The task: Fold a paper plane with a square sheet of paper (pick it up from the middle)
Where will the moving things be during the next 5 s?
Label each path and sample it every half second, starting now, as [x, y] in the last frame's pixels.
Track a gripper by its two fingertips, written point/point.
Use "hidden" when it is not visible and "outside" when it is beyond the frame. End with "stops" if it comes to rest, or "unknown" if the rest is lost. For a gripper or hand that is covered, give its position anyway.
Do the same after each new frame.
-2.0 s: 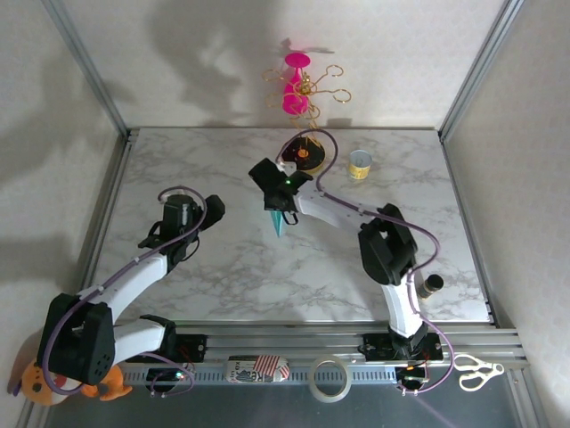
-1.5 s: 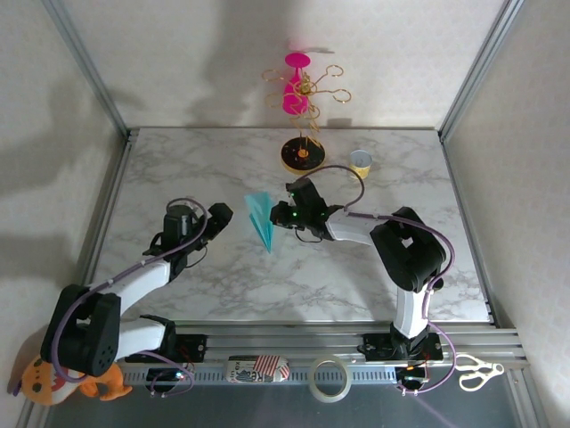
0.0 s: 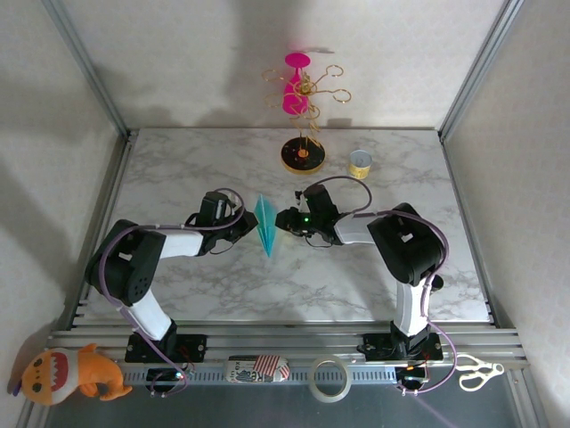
light blue paper plane: [266, 222] [269, 224] [271, 224] [273, 226] [275, 228] stops
robot's left gripper: [258, 222]/[258, 222] [261, 223]/[261, 223] [258, 225]/[258, 225] [255, 227]/[255, 227] [249, 228]/[255, 223] [263, 238]/[268, 234] [267, 236]/[273, 231] [273, 237]/[281, 233] [273, 240]/[283, 236] [273, 237]/[278, 235] [275, 241]/[281, 239]
robot's right gripper: [275, 223]/[280, 225] [277, 222]/[280, 223] [287, 225]/[287, 225] [292, 227]/[292, 227] [287, 221]/[288, 222] stops

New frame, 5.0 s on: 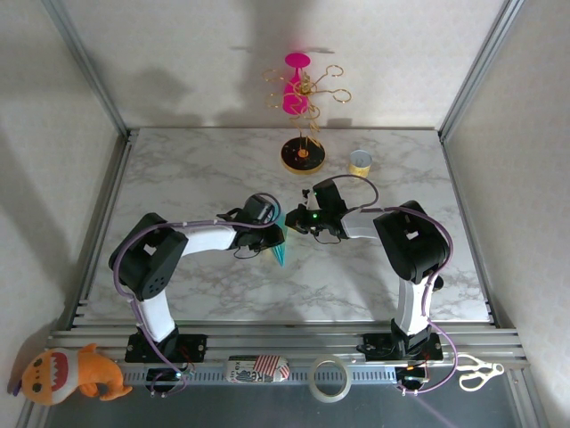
light blue paper plane: [276, 232] [276, 230] [275, 204] [274, 198] [274, 198] [275, 198] [276, 193] [277, 190] [275, 190] [272, 189] [270, 189]
robot's left gripper: [275, 241]/[281, 239] [277, 237]/[277, 237] [274, 209]/[274, 209] [270, 206]/[273, 206] [268, 208]/[274, 208] [267, 207]/[277, 207] [266, 201]/[278, 201] [266, 200]/[278, 200] [266, 200]/[278, 200] [266, 195]/[279, 195] [263, 182]/[277, 180]
robot's right gripper: [284, 224]/[285, 224] [284, 221]/[288, 224] [309, 196]/[329, 203] [318, 200]/[339, 208] [315, 201]/[334, 209] [314, 203]/[333, 211] [313, 202]/[334, 211] [313, 203]/[334, 211] [313, 205]/[333, 213] [312, 203]/[333, 211] [314, 197]/[336, 205]

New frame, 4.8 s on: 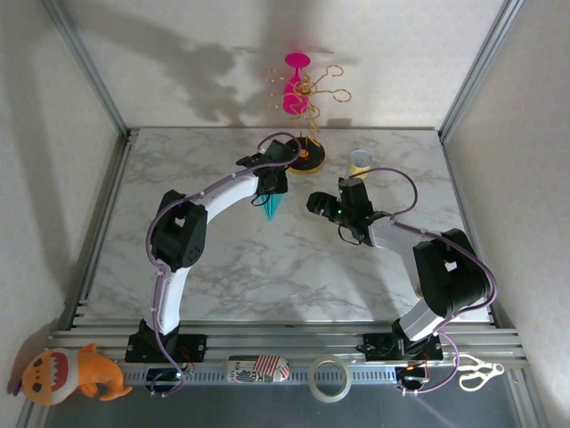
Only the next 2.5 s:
robot's left gripper: [266, 186]/[280, 185] [215, 163]/[243, 153] [133, 223]/[162, 203] [139, 224]/[169, 209] [153, 216]/[183, 206] [155, 209]/[185, 199]
robot's right gripper: [312, 202]/[333, 210] [335, 173]/[364, 180] [400, 202]/[430, 217] [397, 209]/[427, 219] [381, 208]/[412, 211] [382, 203]/[412, 207]

